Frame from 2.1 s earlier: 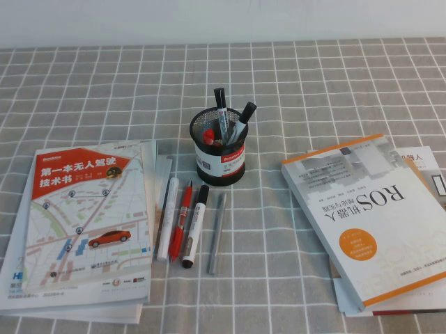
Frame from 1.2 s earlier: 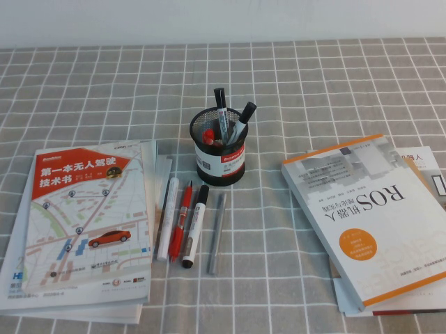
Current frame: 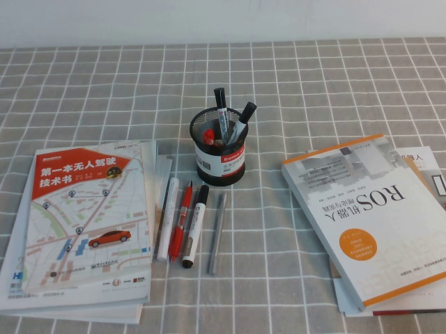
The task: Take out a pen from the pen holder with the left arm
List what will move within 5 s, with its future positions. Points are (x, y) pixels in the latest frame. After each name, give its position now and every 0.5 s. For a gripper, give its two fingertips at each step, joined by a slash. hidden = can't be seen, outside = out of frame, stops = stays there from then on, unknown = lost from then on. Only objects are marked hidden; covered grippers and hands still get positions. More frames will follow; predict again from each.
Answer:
red pencil: (217, 153) (217, 153) (217, 153) (217, 153) (217, 153) (218, 153) (227, 139) (237, 115) (215, 82) (170, 205) (177, 245)
black mesh pen holder: (220, 148) (220, 148) (220, 148) (220, 148) (220, 148) (220, 148) (230, 150) (244, 154) stops
black robot gripper: outside outside (121, 141)/(114, 126) (209, 152)/(182, 124) (226, 151)/(203, 126) (226, 143)/(214, 127) (226, 121)/(221, 112) (223, 88)/(218, 79) (200, 45)/(200, 34) (162, 154)/(170, 148) (174, 195)/(183, 192)

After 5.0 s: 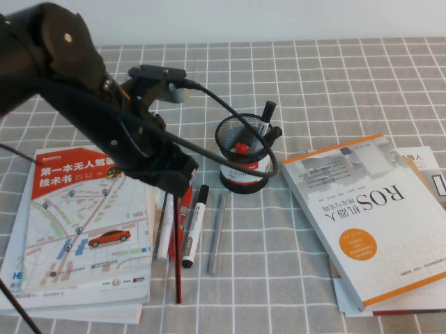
red pencil: (177, 245) (174, 223) (171, 219) (172, 219) stops
black robot gripper: (174, 195)/(183, 192) (179, 168)/(189, 167) (177, 166)/(187, 165) (172, 167)/(187, 166) (155, 144)/(172, 140) (115, 149)/(120, 141) (63, 238)/(63, 228) (35, 250)/(30, 242) (38, 280)/(27, 273) outside outside

